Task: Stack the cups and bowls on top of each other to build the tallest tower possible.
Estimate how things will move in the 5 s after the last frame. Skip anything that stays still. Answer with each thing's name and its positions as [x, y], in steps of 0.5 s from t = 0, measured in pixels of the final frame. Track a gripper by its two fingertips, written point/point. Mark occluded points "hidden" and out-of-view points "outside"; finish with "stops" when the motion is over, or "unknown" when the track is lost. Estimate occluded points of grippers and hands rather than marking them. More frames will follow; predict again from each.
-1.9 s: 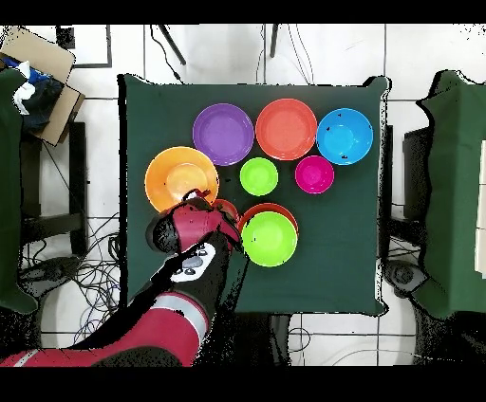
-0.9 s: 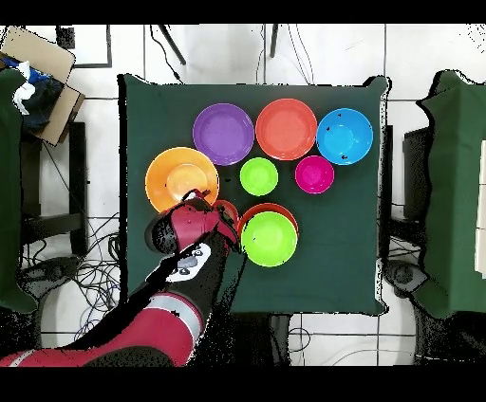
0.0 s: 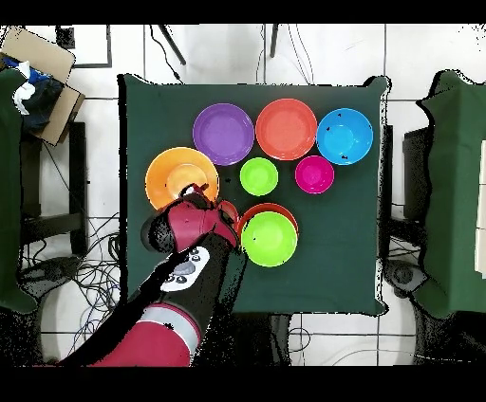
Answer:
gripper: [209, 183]/[219, 193] [209, 178]/[220, 189] [210, 179]/[220, 189] [212, 179]/[222, 190] [220, 185]/[220, 185] [223, 185]/[223, 185] [220, 185]/[220, 185] [216, 181]/[221, 186] [215, 183]/[225, 194] [219, 188]/[229, 200] [217, 190]/[227, 201]

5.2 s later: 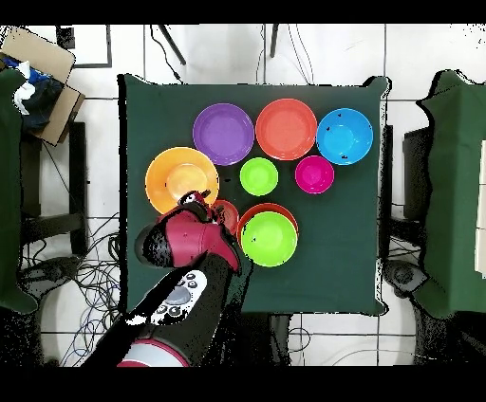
gripper: [212, 191]/[222, 202] [206, 192]/[215, 204] [210, 197]/[220, 208] [214, 196]/[223, 207] [212, 191]/[221, 202] [208, 187]/[217, 198] [199, 185]/[208, 196] [201, 186]/[211, 196] [203, 185]/[212, 196] [202, 183]/[211, 194] [201, 179]/[210, 190]

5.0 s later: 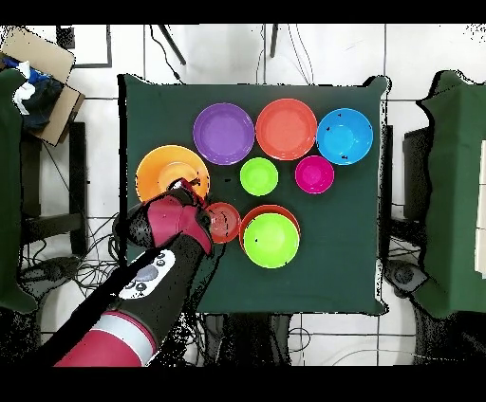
large orange bowl: [173, 182] [173, 182] [173, 182] [174, 176] [176, 166] [176, 166] [177, 166] [182, 170] [196, 183] [200, 189] [202, 193]
gripper: [201, 179]/[210, 190] [201, 179]/[211, 190] [202, 179]/[211, 190] [205, 182]/[210, 187] [208, 185]/[208, 185] [208, 185]/[208, 185] [206, 185]/[206, 185] [208, 190]/[208, 190] [215, 194]/[215, 194] [214, 199]/[214, 199] [215, 199]/[215, 199]

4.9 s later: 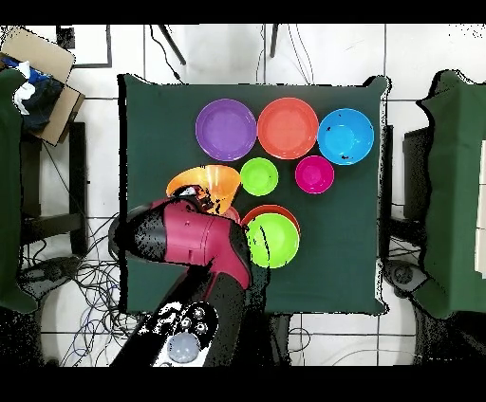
gripper: [215, 199]/[215, 199] [221, 197]/[221, 197] [218, 196]/[218, 196] [215, 197]/[215, 197] [213, 206]/[213, 206] [208, 210]/[208, 210] [205, 210]/[205, 210] [208, 205]/[211, 211] [206, 202]/[215, 217] [207, 203]/[216, 218] [202, 192]/[211, 206]

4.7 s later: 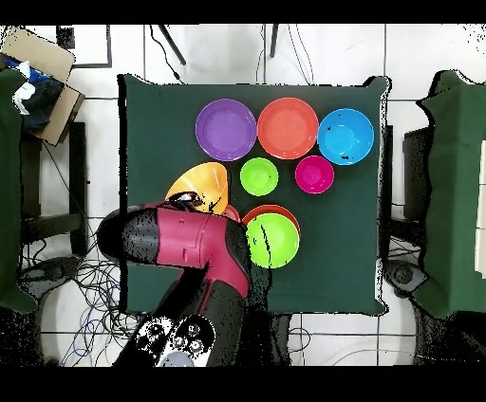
gripper: [207, 202]/[216, 217] [200, 188]/[209, 203] [198, 182]/[206, 197] [204, 183]/[212, 198] [210, 186]/[218, 200] [215, 189]/[222, 204] [217, 185]/[224, 199] [219, 182]/[226, 196] [218, 182]/[225, 196] [219, 178]/[227, 192] [220, 176]/[228, 189]

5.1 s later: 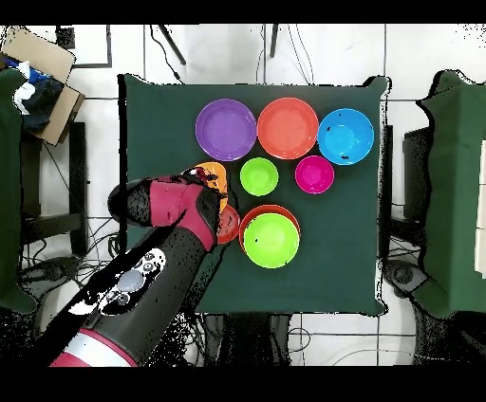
gripper: [220, 176]/[228, 189] [223, 172]/[231, 185] [222, 172]/[231, 185] [223, 173]/[232, 186] [227, 181]/[235, 194] [230, 186]/[237, 199] [230, 187]/[238, 200] [230, 187]/[238, 201] [232, 191]/[236, 198] [234, 195]/[234, 195] [234, 195]/[234, 195]

